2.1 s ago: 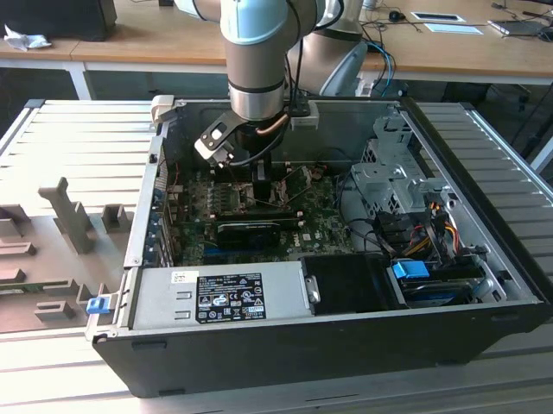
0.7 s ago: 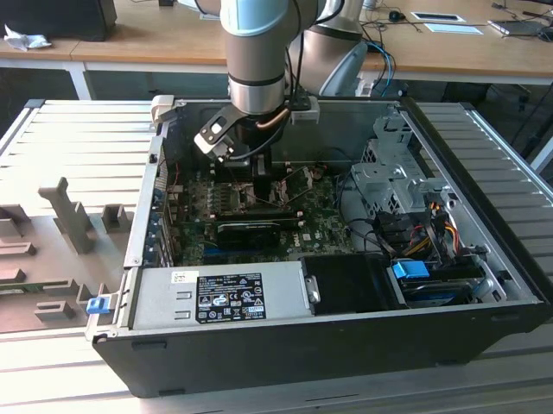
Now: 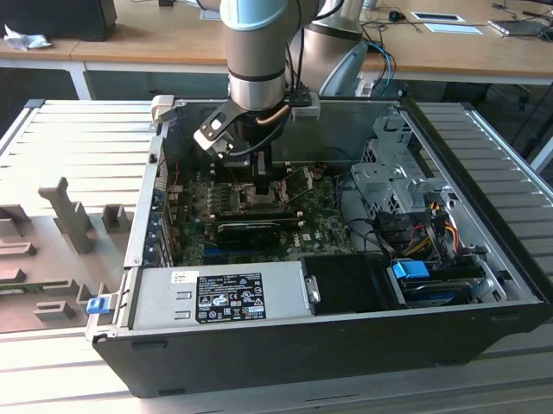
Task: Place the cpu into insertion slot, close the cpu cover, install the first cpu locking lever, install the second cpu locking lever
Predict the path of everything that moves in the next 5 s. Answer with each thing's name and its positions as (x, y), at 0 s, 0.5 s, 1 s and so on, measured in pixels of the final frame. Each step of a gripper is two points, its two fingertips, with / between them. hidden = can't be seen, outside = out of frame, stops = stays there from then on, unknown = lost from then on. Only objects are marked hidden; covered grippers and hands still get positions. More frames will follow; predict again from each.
gripper: (264, 203)/(263, 192) (264, 196)/(264, 196) (266, 193)/(266, 193) (266, 193)/(266, 193) (266, 192)/(266, 191) (267, 188)/(267, 188) (267, 186)/(267, 185) (267, 183)/(267, 183) (267, 181)/(267, 181) (267, 178)/(267, 178) (267, 175)/(267, 175)

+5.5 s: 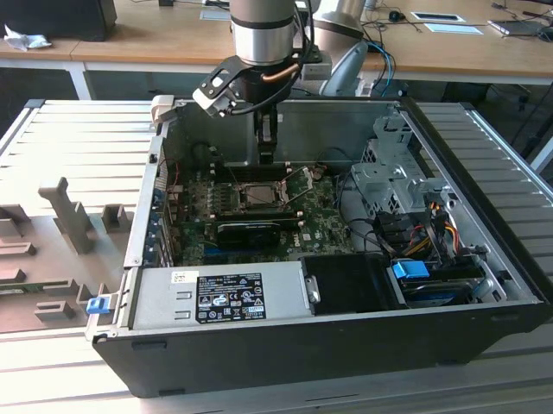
gripper: (267, 171)/(267, 170) (275, 170)/(275, 170) (282, 170)/(282, 169) (286, 170)/(286, 170) (298, 174)/(298, 173) (308, 176)/(308, 176) (313, 179)/(313, 179) (322, 179)/(322, 179) (324, 183)/(324, 183) (320, 183)/(319, 183) (307, 183)/(307, 183)

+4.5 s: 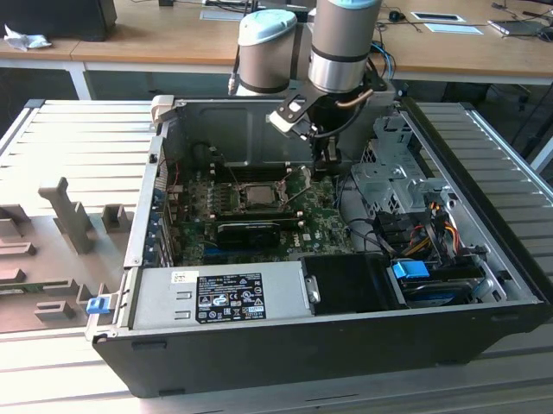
metal cpu socket cover: (296, 184) (289, 182) (282, 181) (270, 190) (263, 195) stops
gripper: (320, 183)/(319, 183) (307, 183)/(307, 183) (294, 184)/(294, 184) (282, 187)/(282, 187) (278, 192)/(278, 191) (267, 193)/(267, 193) (262, 193)/(262, 193) (260, 193)/(260, 192) (260, 189)/(260, 189) (261, 186)/(261, 186) (261, 179)/(261, 179)

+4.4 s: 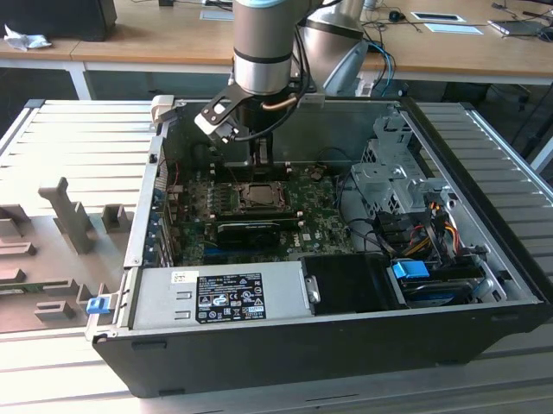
gripper: (261, 187)/(261, 187) (261, 180)/(261, 180) (261, 174)/(261, 174) stops

